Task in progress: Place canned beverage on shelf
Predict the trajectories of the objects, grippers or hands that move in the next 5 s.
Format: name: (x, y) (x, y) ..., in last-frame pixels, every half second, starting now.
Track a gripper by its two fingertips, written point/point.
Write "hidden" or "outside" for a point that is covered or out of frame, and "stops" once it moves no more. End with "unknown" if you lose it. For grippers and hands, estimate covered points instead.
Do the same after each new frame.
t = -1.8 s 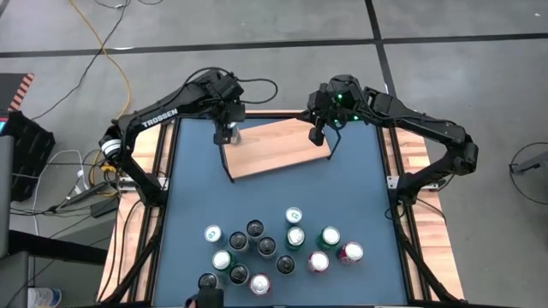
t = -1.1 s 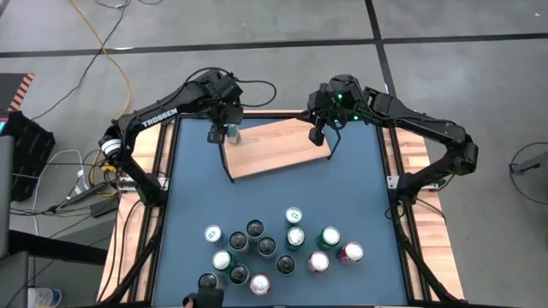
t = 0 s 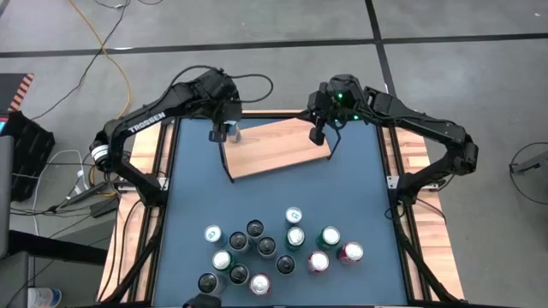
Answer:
robot's left gripper: (233, 112)/(232, 125) (235, 114)/(234, 130) (232, 113)/(231, 129) (233, 117)/(230, 132) (235, 118)/(230, 131) (236, 119)/(230, 131) (236, 119)/(231, 133) (237, 118)/(232, 132) (232, 121)/(231, 137) (213, 165)/(216, 184) (208, 196)/(220, 208)

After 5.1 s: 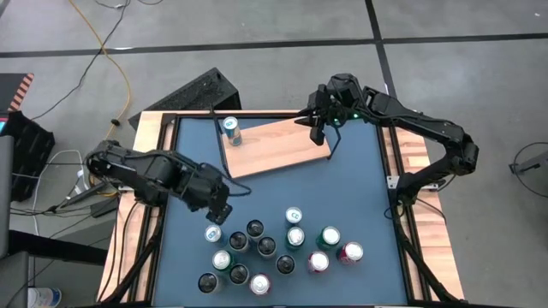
robot's left gripper: (204, 206)/(219, 214) (201, 233)/(221, 230) (214, 233)/(232, 228) (208, 232)/(226, 226) (206, 230)/(224, 222) (200, 223)/(217, 214) (203, 231)/(220, 223) (203, 240)/(220, 234) (205, 235)/(222, 228) stops

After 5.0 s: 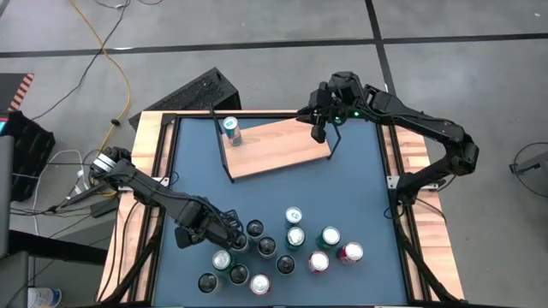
slim blue can: hidden hidden (226, 201) (248, 180) (247, 156) (239, 147) stops
robot's left gripper: (208, 236)/(222, 231) (206, 223)/(219, 223) (218, 191)/(228, 196) (237, 171)/(243, 179) (234, 138)/(237, 150) (230, 136)/(230, 148) (234, 133)/(234, 145) (237, 136)/(237, 148) stops
robot's right gripper: (296, 118)/(297, 113) (296, 116)/(297, 111) (297, 111)/(298, 105) stops

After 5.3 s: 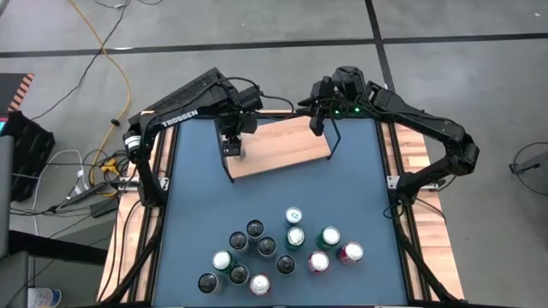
robot's left gripper: (235, 136)/(236, 148) (236, 135)/(236, 147) (236, 133)/(236, 145) (233, 138)/(234, 150) (234, 134)/(235, 147) (231, 130)/(232, 146) (215, 119)/(221, 137) (205, 114)/(217, 129) (204, 120)/(216, 135) stops
robot's right gripper: (296, 110)/(298, 105) (297, 111)/(298, 106) (296, 111)/(298, 106) (297, 111)/(298, 106) (297, 111)/(298, 106) (297, 111)/(298, 106) (275, 125)/(275, 116) (248, 140)/(248, 125) (238, 143)/(238, 129) stops

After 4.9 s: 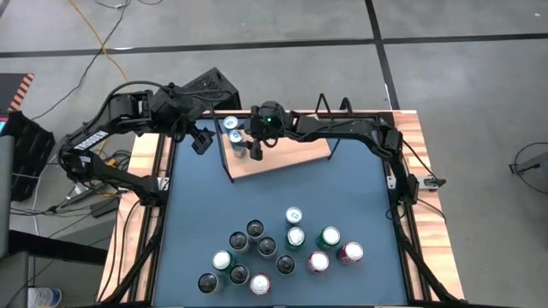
robot's left gripper: (203, 118)/(215, 133) (203, 118)/(215, 133) (203, 118)/(215, 133) (203, 118)/(215, 133) (203, 118)/(215, 133) (203, 118)/(215, 133) (202, 118)/(214, 134) (202, 119)/(213, 134) (202, 119)/(213, 134) (212, 133)/(219, 150) (214, 149)/(217, 169)
robot's right gripper: (236, 145)/(237, 131) (237, 145)/(238, 131) (233, 142)/(235, 127) (244, 134)/(244, 121) (248, 136)/(248, 135) (243, 136)/(243, 136) (248, 142)/(248, 142) (244, 144)/(244, 144) (246, 141)/(246, 141) (274, 130)/(274, 129) (320, 175)/(319, 163)

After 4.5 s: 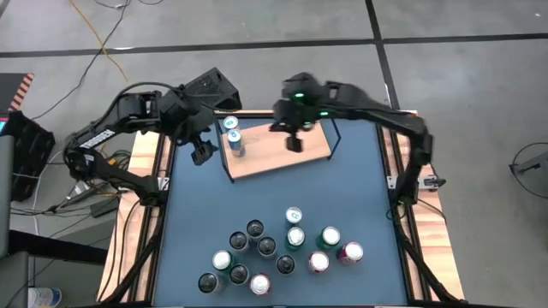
slim blue can: (293, 218) (293, 218) (293, 218) (293, 218) (293, 218) (293, 218) hidden hidden hidden hidden (282, 181)
robot's left gripper: (212, 133)/(219, 150) (214, 149)/(217, 169) (218, 170)/(221, 191) (218, 178)/(223, 199) (216, 175)/(221, 196) stops
robot's right gripper: (274, 130)/(274, 129) (320, 175)/(319, 163) (325, 214)/(323, 200) (300, 208)/(299, 192) (289, 197)/(294, 184) (289, 215)/(294, 202) (290, 221)/(295, 208) (291, 218)/(296, 206) (292, 216)/(297, 206) (286, 198)/(289, 188) (274, 176)/(275, 166)

